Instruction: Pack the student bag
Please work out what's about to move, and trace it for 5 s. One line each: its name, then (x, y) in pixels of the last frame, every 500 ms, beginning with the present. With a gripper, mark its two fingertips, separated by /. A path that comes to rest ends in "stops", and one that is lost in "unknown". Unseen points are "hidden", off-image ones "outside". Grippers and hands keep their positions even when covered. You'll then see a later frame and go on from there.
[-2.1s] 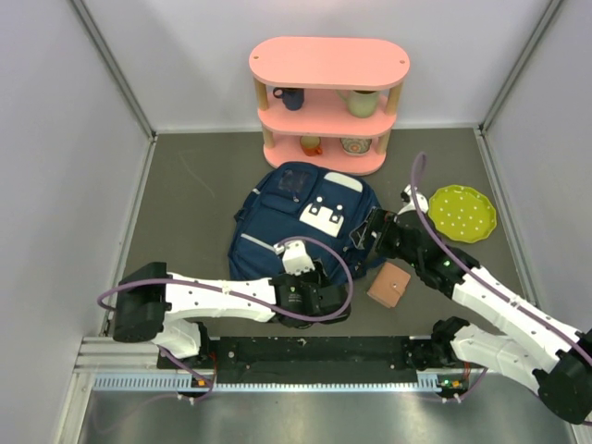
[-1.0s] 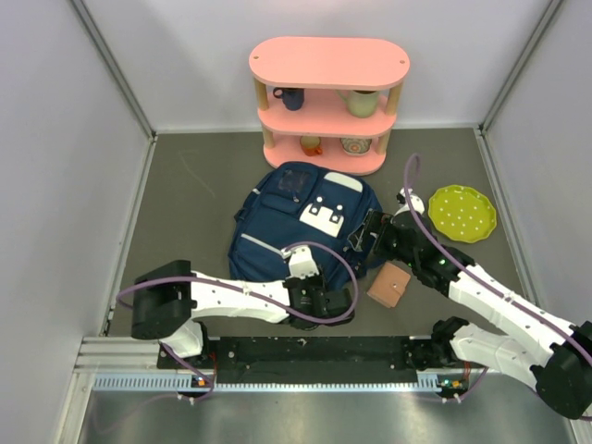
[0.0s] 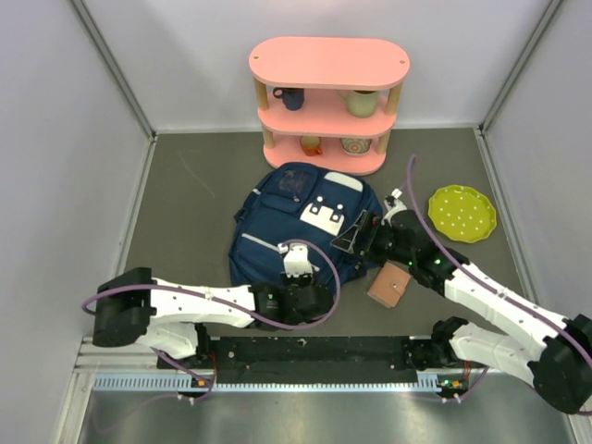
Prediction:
navy blue backpack: (302, 233) (302, 234) (305, 236) (310, 237) (314, 240) (314, 241) (318, 234) stops
robot's left gripper: (316, 284)/(316, 284) (324, 283)/(324, 283) (307, 283)/(307, 283) (280, 279)/(280, 279) (293, 285)/(293, 285) (291, 283)/(291, 283) (265, 262)/(265, 262) (249, 259)/(269, 259) (227, 253)/(260, 251) (259, 252)/(291, 255) (262, 248)/(293, 252)
robot's right gripper: (333, 243)/(352, 251) (327, 256)/(328, 257) (341, 249)/(341, 249) (341, 239)/(354, 243) (341, 271)/(355, 281) (348, 271)/(348, 271) (357, 255)/(357, 255) (358, 254)/(358, 254) (356, 227)/(378, 234) (394, 258)/(417, 276) (389, 270)/(409, 289)

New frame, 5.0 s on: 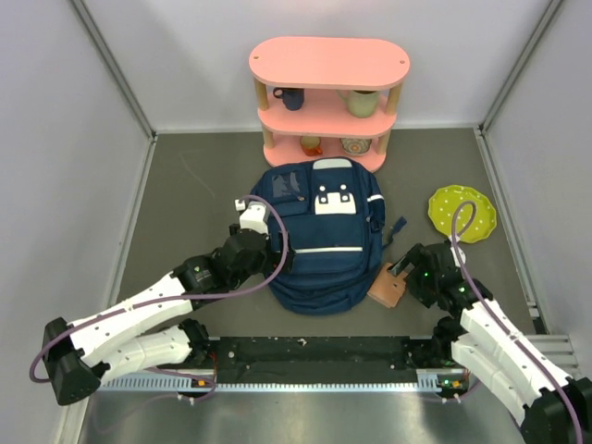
tan leather wallet: (388, 285) (382, 284) (382, 281) (389, 269) (385, 258) (365, 252) (353, 247) (348, 241) (344, 237) (348, 239) (360, 241)
robot's left gripper: (262, 248)/(293, 252) (264, 249)/(295, 253) (265, 250)/(296, 254) (270, 247)/(300, 252) (308, 237)/(334, 244) (346, 237)/(363, 245) (355, 236)/(355, 236) (346, 228)/(346, 228) (346, 225)/(346, 225) (350, 228)/(351, 228) (340, 230)/(353, 234)
robot's right gripper: (391, 271)/(411, 291) (386, 272)/(397, 284) (390, 279)/(390, 279) (409, 260)/(409, 260) (393, 247)/(393, 247) (373, 239)/(373, 239) (366, 237)/(368, 238) (362, 237)/(375, 241) (354, 247)/(359, 248) stops

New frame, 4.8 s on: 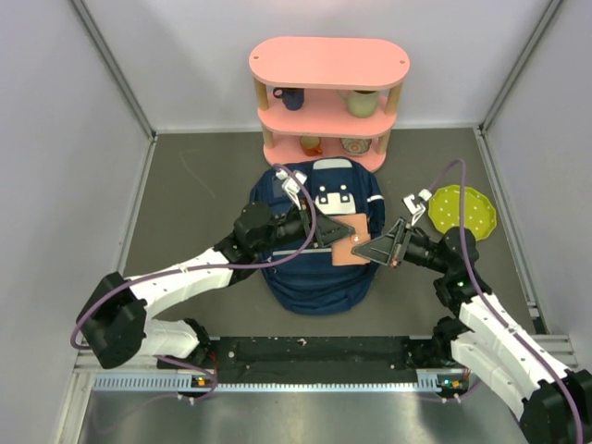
tan leather wallet: (350, 240) (382, 244) (394, 247) (395, 249) (394, 251) (387, 253) (373, 257) (358, 252) (348, 245) (337, 239) (338, 239)
robot's left gripper: (349, 227)/(354, 230) (301, 242)/(326, 253) (304, 249)/(325, 271) (304, 253)/(321, 275) (316, 262)/(317, 264) (318, 251)/(318, 251) (322, 228)/(322, 228) (333, 228)/(333, 228) (339, 228)/(339, 228) (324, 227)/(324, 227) (326, 230)/(326, 230)
robot's right gripper: (353, 248)/(353, 248) (382, 253)/(382, 253) (393, 256)/(393, 257) (393, 258)/(393, 258) (393, 259)/(393, 259) (388, 261)/(388, 262) (374, 269)/(374, 270) (360, 259)/(360, 259) (344, 253)/(344, 253) (325, 228)/(327, 235) (335, 231)/(343, 245)

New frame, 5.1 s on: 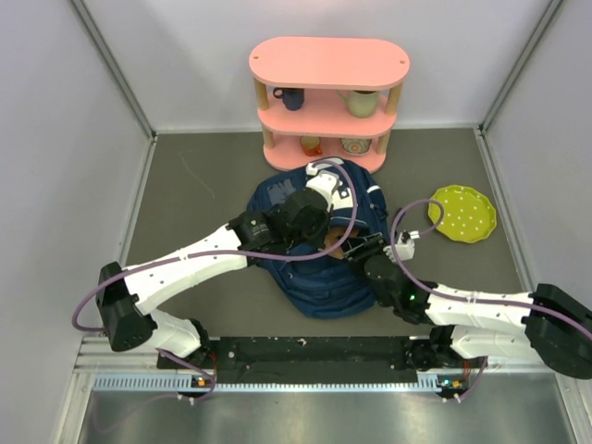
tan leather wallet: (339, 240) (341, 240) (334, 238) (328, 237) (327, 239) (327, 239) (324, 236) (321, 235) hidden hidden hidden
robot's left gripper: (325, 229)/(325, 229) (324, 229)/(324, 229) (319, 234)/(319, 234) (317, 235)/(317, 235) (316, 233)/(316, 233) (316, 233)/(316, 233) (317, 234)/(317, 234) (317, 237)/(317, 237) (282, 225)/(314, 232) (242, 243)/(271, 239) (263, 249)/(285, 244)
robot's right gripper: (339, 237)/(344, 245) (346, 250)/(346, 250) (318, 239)/(319, 241) (312, 237)/(318, 245) (323, 241)/(330, 249) (329, 252)/(329, 252) (315, 246)/(318, 248) (345, 257)/(352, 258) (373, 254)/(394, 261) (368, 252)/(393, 262) (351, 272)/(371, 284)

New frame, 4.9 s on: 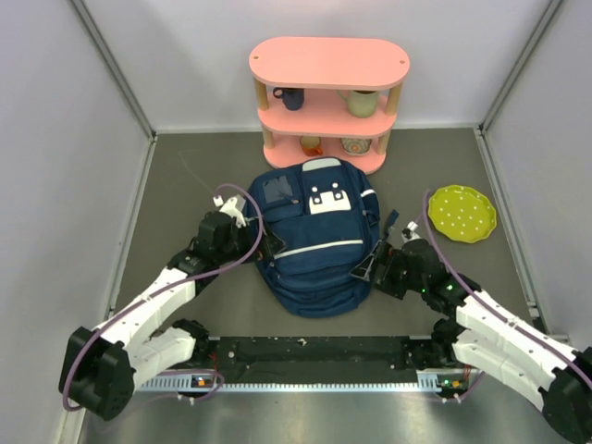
navy blue backpack: (313, 236) (316, 237) (303, 236) (291, 235) stops
robot's left gripper: (261, 250)/(284, 244) (279, 248)/(280, 248) (273, 260)/(273, 260) (276, 268)/(276, 268) stops
robot's right gripper: (352, 272)/(373, 284) (354, 277)/(360, 281) (362, 272)/(363, 273) (352, 233)/(357, 235) (339, 237)/(353, 234) (288, 289)/(301, 283) (275, 286)/(284, 283) (277, 287)/(286, 284) (281, 285)/(282, 284) (284, 284)/(284, 284) (287, 285)/(287, 285)

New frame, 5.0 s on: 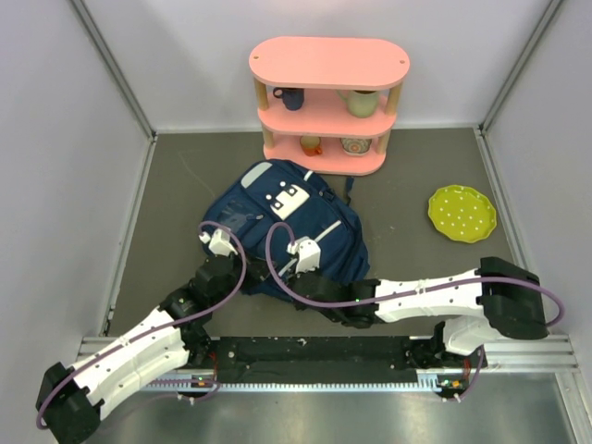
robot's left gripper: (275, 265)/(275, 265) (275, 268)/(275, 268) (275, 267)/(275, 267) (275, 268)/(275, 268) (275, 267)/(275, 267) (276, 267)/(276, 267) (277, 267)/(277, 267) (274, 270)/(274, 270) (265, 265)/(265, 265) (254, 283)/(272, 276) (270, 283)/(277, 278)
robot's right gripper: (287, 285)/(287, 285) (284, 289)/(284, 289) (277, 289)/(283, 288) (283, 288)/(283, 288) (279, 286)/(284, 286) (287, 285)/(287, 285) (295, 288)/(295, 288) (311, 286)/(311, 286) (311, 289)/(311, 289) (300, 292)/(300, 292) (300, 291)/(300, 291)

